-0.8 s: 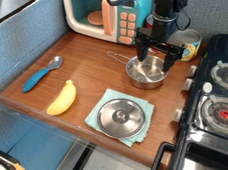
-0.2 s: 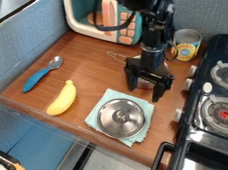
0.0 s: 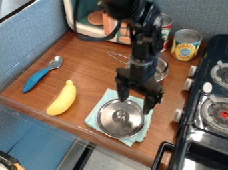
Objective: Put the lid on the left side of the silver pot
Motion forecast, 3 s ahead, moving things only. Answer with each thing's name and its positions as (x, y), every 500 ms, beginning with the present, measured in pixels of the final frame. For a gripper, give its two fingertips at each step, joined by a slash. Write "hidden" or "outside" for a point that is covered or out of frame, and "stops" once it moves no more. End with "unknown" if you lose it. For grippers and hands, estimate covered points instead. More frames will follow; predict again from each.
round silver pot lid: (121, 118) (122, 119) (124, 122) (123, 107) (110, 76) (85, 54) (80, 60)
black robot gripper: (122, 101)/(145, 114) (120, 110)/(136, 119) (121, 117)/(131, 123) (120, 103)/(128, 108) (106, 72)/(115, 77) (83, 50)/(90, 55) (77, 56)/(85, 60)

